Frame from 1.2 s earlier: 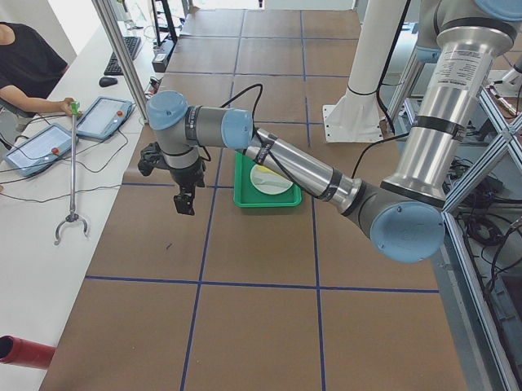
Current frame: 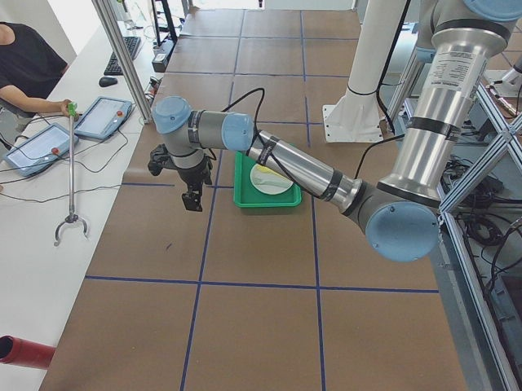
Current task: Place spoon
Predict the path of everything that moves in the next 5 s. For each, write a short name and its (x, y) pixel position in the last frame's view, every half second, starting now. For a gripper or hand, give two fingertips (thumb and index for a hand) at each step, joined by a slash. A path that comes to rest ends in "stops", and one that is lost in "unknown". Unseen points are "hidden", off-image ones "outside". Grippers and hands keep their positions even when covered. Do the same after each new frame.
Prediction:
yellow plastic spoon: (274, 172) (274, 172) (274, 172) (274, 172) (274, 172) (274, 172) (273, 171) (272, 169) (271, 167) (259, 149) (263, 152)
black robot gripper: (188, 209)/(200, 211) (212, 175)/(219, 177) (231, 166)/(236, 169) (248, 163)/(251, 167) (256, 168)/(260, 171) (264, 172)/(269, 175) (267, 172)/(271, 174) (268, 170)/(272, 172) (270, 168)/(272, 170) (260, 149)/(262, 152) (260, 150)/(262, 152)
person's hand: (70, 103)/(76, 110) (69, 102)/(75, 110) (70, 102)/(75, 110) (70, 102)/(76, 109) (69, 102)/(75, 110) (69, 103)/(74, 110) (69, 103)/(73, 110) (69, 103)/(73, 110) (69, 103)/(73, 110) (70, 103)/(74, 110) (83, 96)/(88, 99)

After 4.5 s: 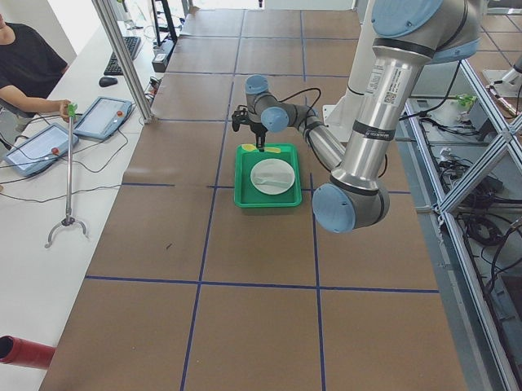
yellow plastic spoon: (259, 149) (263, 152) (266, 154) stops
black robot gripper: (260, 149)/(262, 152) (260, 150)/(262, 152) (261, 150)/(262, 153) (259, 155)/(260, 158) (234, 194)/(240, 197) (210, 234)/(219, 237) (201, 269)/(211, 272) (207, 298)/(216, 301) (212, 302)/(220, 304) (216, 305)/(223, 307) (220, 308)/(226, 310)
person's hand: (69, 103)/(73, 110) (83, 96)/(88, 100) (97, 90)/(103, 89) (109, 85)/(116, 80) (107, 84)/(112, 78) (105, 83)/(109, 77) (88, 69)/(88, 64) (57, 43)/(50, 41) (59, 42)/(52, 41) stops

